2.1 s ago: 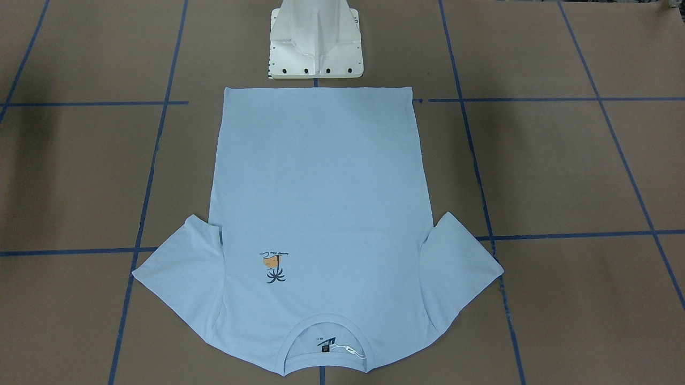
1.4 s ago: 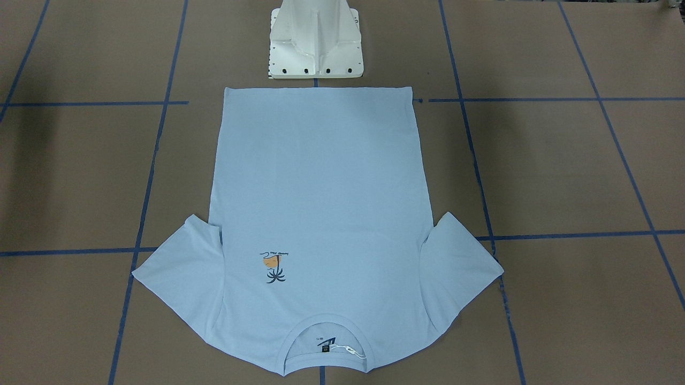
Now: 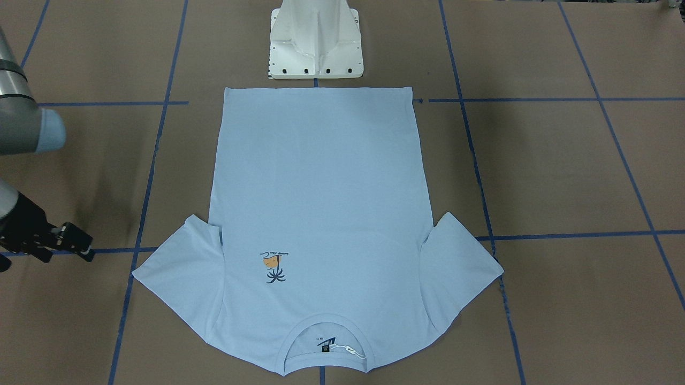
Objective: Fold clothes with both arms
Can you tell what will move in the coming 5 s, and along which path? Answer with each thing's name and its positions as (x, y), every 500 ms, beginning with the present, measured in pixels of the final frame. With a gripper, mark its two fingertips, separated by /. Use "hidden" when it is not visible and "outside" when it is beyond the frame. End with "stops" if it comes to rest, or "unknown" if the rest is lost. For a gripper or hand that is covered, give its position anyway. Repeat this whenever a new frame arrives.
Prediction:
robot's left gripper: outside outside outside outside outside outside (635, 185)/(597, 170) (552, 242)/(517, 236) (516, 261)/(485, 264) (505, 267)/(482, 270) (495, 270)/(480, 271)
robot's right gripper: (91, 257)/(51, 258) (140, 282)/(102, 280) (151, 276)/(122, 275) (151, 276)/(144, 276) (219, 278)/(218, 278) (267, 281)/(265, 281) (292, 248)/(263, 246) (210, 190)/(173, 189) (157, 184)/(123, 180) stops

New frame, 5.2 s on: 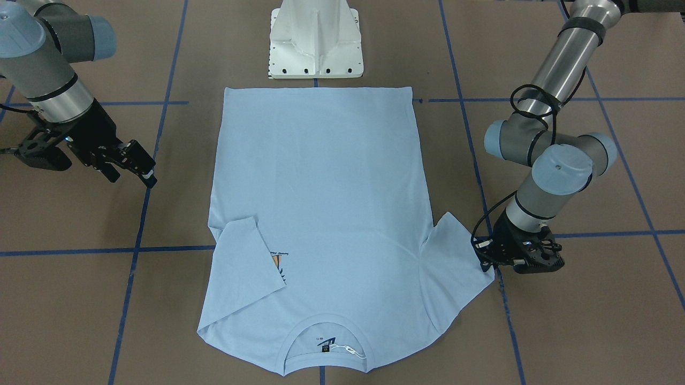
robot's left gripper: (486, 273)/(480, 273) (436, 270)/(435, 270) (374, 262)/(370, 262) (366, 216)/(336, 216) (380, 185)/(344, 181) (382, 185)/(346, 181) (382, 186)/(347, 182) (383, 186)/(347, 182) (385, 184)/(350, 181) (399, 142)/(369, 142) (418, 112)/(391, 115)
robot's right gripper: (152, 187)/(118, 182) (148, 189)/(115, 183) (148, 190)/(114, 184) (181, 173)/(150, 166) (224, 119)/(198, 111) (233, 93)/(211, 84) (236, 91)/(216, 82) (237, 93)/(224, 87) (231, 91)/(231, 91) stops

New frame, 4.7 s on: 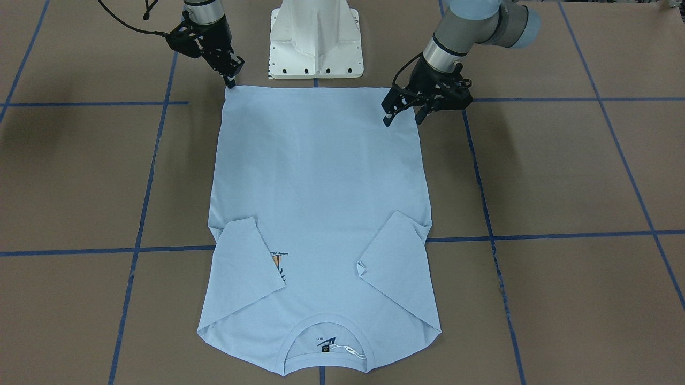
light blue T-shirt: (321, 232) (321, 232) (321, 232) (321, 232) (321, 232) (321, 231) (320, 230) (318, 232) (316, 234) (315, 239) (317, 248)
robot's left gripper: (412, 127)/(383, 129) (418, 107)/(392, 111) (415, 96)/(393, 100) (409, 93)/(394, 96) (402, 90)/(395, 92) (398, 90)/(398, 90) (389, 66)/(389, 66) (385, 45)/(385, 45) (382, 98)/(382, 98) (405, 184)/(405, 184) (430, 264)/(430, 264)
robot's right gripper: (232, 88)/(232, 88) (232, 88)/(232, 88) (232, 88)/(232, 88) (232, 87)/(232, 87) (232, 87)/(232, 87) (231, 88)/(231, 88) (221, 71)/(221, 71) (206, 52)/(206, 52) (213, 101)/(212, 101) (200, 183)/(200, 183) (196, 259)/(195, 259)

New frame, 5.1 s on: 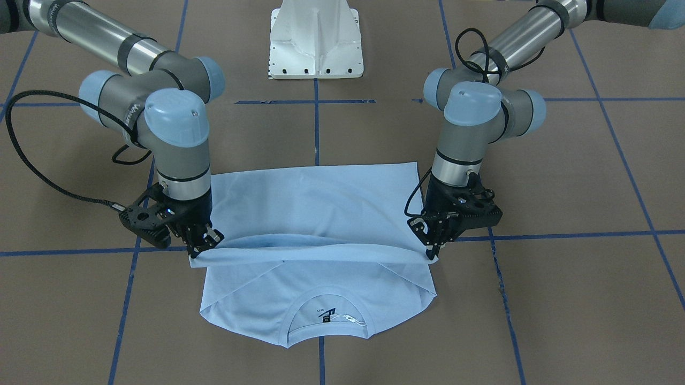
light blue T-shirt: (317, 249) (318, 254) (319, 258) (319, 259) (319, 259) (319, 259) (319, 259) (307, 243) (289, 219) (270, 196) (264, 176)
robot's left gripper: (432, 274)/(432, 274) (438, 295)/(438, 295) (449, 298)/(436, 299) (456, 294)/(434, 296) (456, 289)/(434, 290) (456, 289)/(435, 290) (457, 289)/(435, 290) (457, 288)/(436, 290) (454, 286)/(432, 287) (438, 255)/(417, 254) (407, 211)/(385, 209)
robot's right gripper: (197, 270)/(197, 270) (197, 293)/(197, 293) (211, 297)/(200, 290) (217, 220)/(203, 213) (213, 196)/(196, 185) (213, 195)/(196, 184) (216, 195)/(200, 185) (210, 190)/(209, 190) (204, 169)/(203, 169) (208, 73)/(207, 73) (225, 27)/(220, 25)

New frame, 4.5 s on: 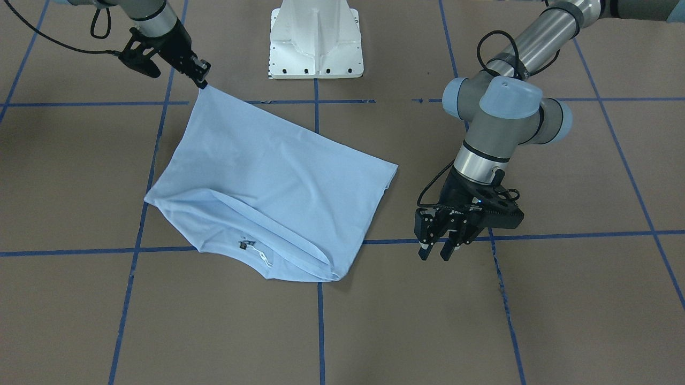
light blue T-shirt: (269, 194) (264, 175) (259, 155) (255, 136) (255, 136) (255, 137) (269, 156) (284, 179) (310, 225) stops
robot's left gripper: (435, 251)/(415, 249) (404, 207)/(381, 204) (386, 159)/(358, 161) (374, 143)/(353, 148) (366, 143)/(356, 145) (362, 144)/(361, 144) (377, 185)/(376, 185) (368, 280)/(367, 280) (375, 278)/(361, 281) (397, 245)/(375, 247) (400, 244)/(378, 246)
robot's right gripper: (210, 65)/(209, 65) (227, 28)/(219, 25) (216, 67)/(193, 57) (213, 96)/(190, 83) (214, 99)/(190, 86) (213, 104)/(189, 91) (215, 106)/(192, 93) (223, 106)/(200, 94) (252, 124)/(228, 112) (267, 126)/(238, 121) (267, 129)/(245, 130)

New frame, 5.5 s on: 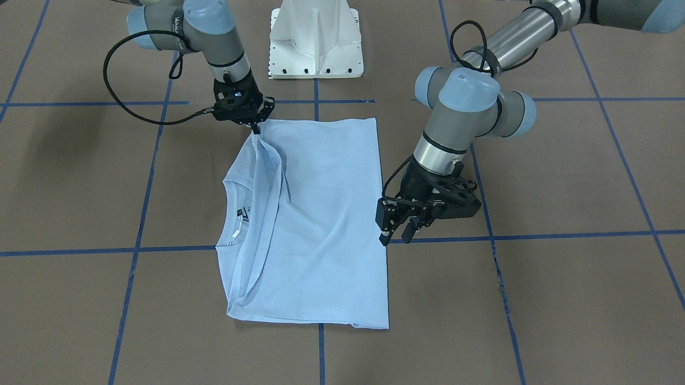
robot's left gripper: (402, 244)/(381, 246) (401, 244)/(380, 246) (400, 243)/(379, 245) (401, 243)/(379, 245) (403, 225)/(382, 225) (404, 214)/(383, 213) (404, 213)/(383, 212) (404, 213)/(383, 212) (404, 213)/(383, 212) (404, 213)/(384, 212) (400, 192)/(382, 192)
robot's right gripper: (258, 133)/(258, 133) (251, 131)/(251, 131) (249, 124)/(249, 124) (262, 118)/(238, 119) (266, 126)/(245, 117) (272, 136)/(249, 123) (270, 136)/(248, 122) (268, 135)/(249, 124) (264, 134)/(254, 128) (261, 131)/(260, 130) (262, 123)/(261, 123)

